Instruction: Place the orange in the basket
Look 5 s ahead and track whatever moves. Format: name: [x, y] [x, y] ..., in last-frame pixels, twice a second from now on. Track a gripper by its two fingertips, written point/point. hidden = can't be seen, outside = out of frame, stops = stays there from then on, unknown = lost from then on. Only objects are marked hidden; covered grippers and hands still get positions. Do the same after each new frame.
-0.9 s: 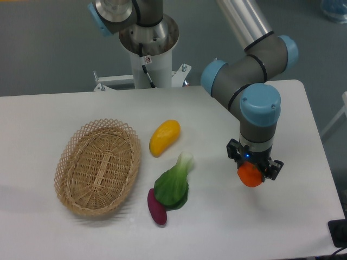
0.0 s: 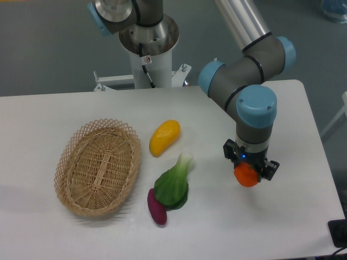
orange: [246, 174] [219, 187] [192, 200] [144, 191] [112, 188] [101, 190] stops
gripper: [257, 177]/[241, 169] [239, 183]/[223, 176] [202, 203]/[186, 197] [161, 200]/[147, 191] [109, 189]/[98, 179] [108, 194]/[95, 181] [109, 196]/[90, 178] [153, 189]/[127, 177] [206, 180]/[177, 170] [246, 170]/[218, 157] [261, 162]/[232, 149]

